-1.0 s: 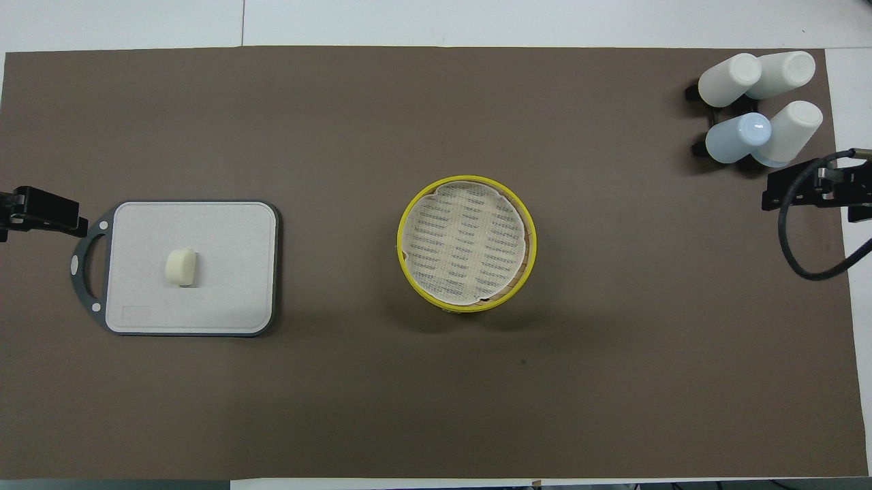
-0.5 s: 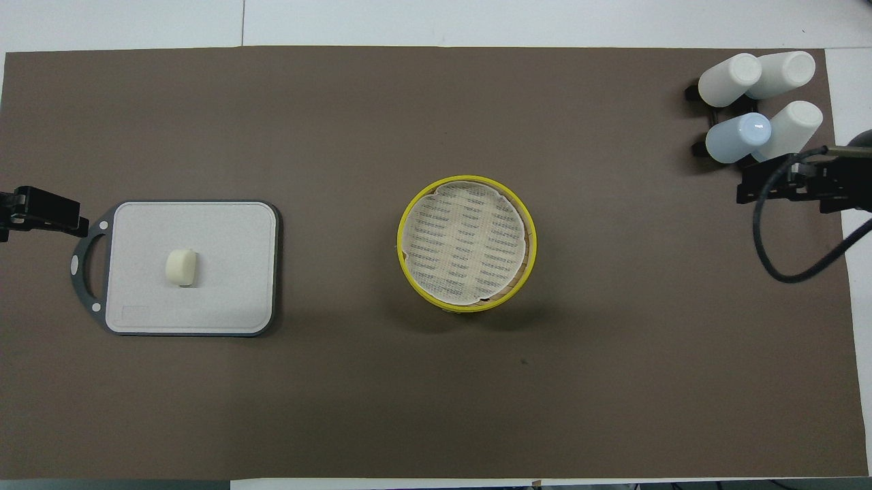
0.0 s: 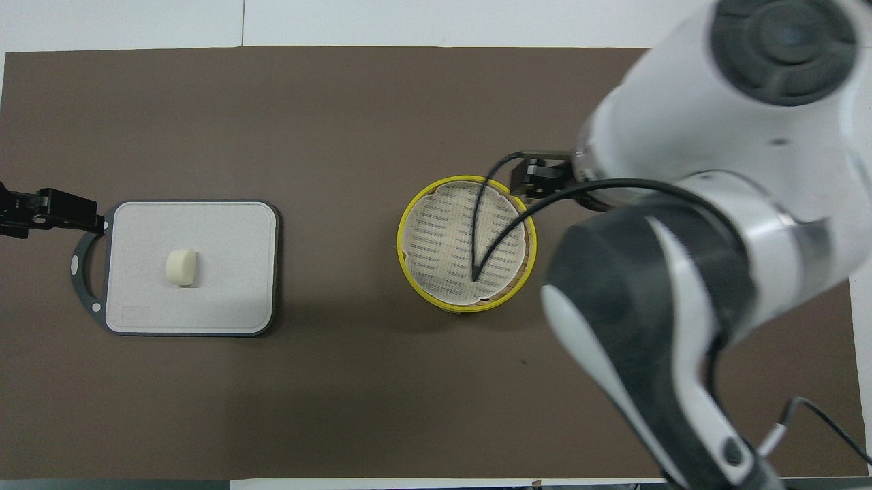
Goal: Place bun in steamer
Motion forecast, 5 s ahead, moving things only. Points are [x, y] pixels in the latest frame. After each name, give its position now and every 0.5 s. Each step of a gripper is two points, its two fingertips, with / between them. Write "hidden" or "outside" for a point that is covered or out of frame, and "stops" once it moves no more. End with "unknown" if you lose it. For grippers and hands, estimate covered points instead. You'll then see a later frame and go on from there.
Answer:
small white bun: [181, 267] [181, 267] [181, 267] [181, 267] [160, 243] [218, 211] [390, 225] hidden hidden hidden hidden
woven steamer lid with yellow rim: [467, 242] [467, 242] [467, 242] [467, 242] [517, 215] hidden [723, 179] [719, 186] [718, 189] hidden [470, 234]
robot's left gripper: [115, 229]/[48, 234] [187, 267]/[137, 267] [203, 267]/[157, 267] [189, 265]/[174, 265] [171, 246]/[155, 246] [273, 199]/[255, 204] [434, 232]/[418, 238] [457, 249]/[439, 255] [457, 233]/[410, 253] [297, 203]/[238, 224] [146, 214]/[81, 224]
robot's right gripper: [529, 203]/[461, 196] [429, 211]/[374, 203] [420, 230]/[372, 225] [403, 232]/[397, 231] [430, 219]/[425, 219] [595, 177]/[589, 178] [664, 192]/[659, 193] [652, 203]/[647, 204] [627, 195]/[622, 196] [460, 212]/[454, 212] [397, 226]/[393, 226]

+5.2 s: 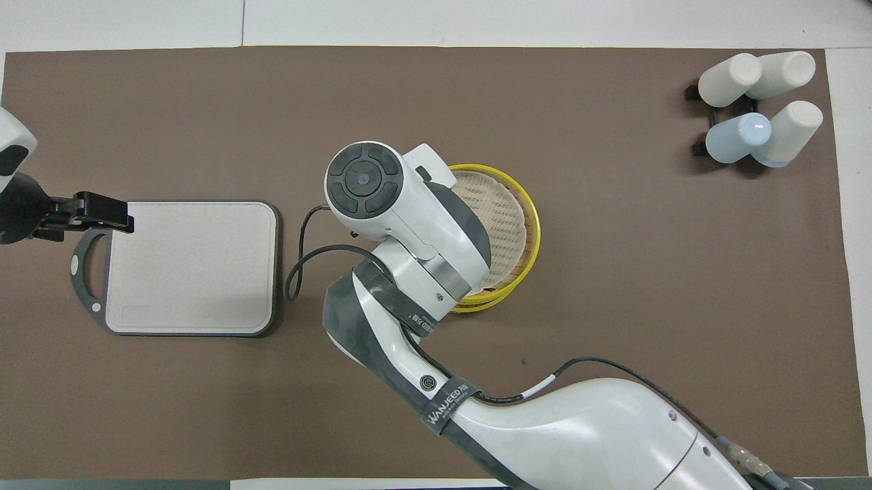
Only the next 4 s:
robot's left gripper: [126, 223]/[60, 232] [108, 234]/[37, 241] [102, 225]/[26, 228] [101, 223]/[24, 225] [105, 217]/[30, 220] [102, 216]/[28, 219] stops
robot's right gripper: [403, 225]/[398, 224] [402, 232]/[397, 231] [403, 236]/[397, 235] [429, 227]/[386, 223] [594, 157]/[528, 149] [748, 187]/[670, 177] [800, 214]/[721, 207] [834, 201]/[757, 195] [832, 202]/[757, 195]

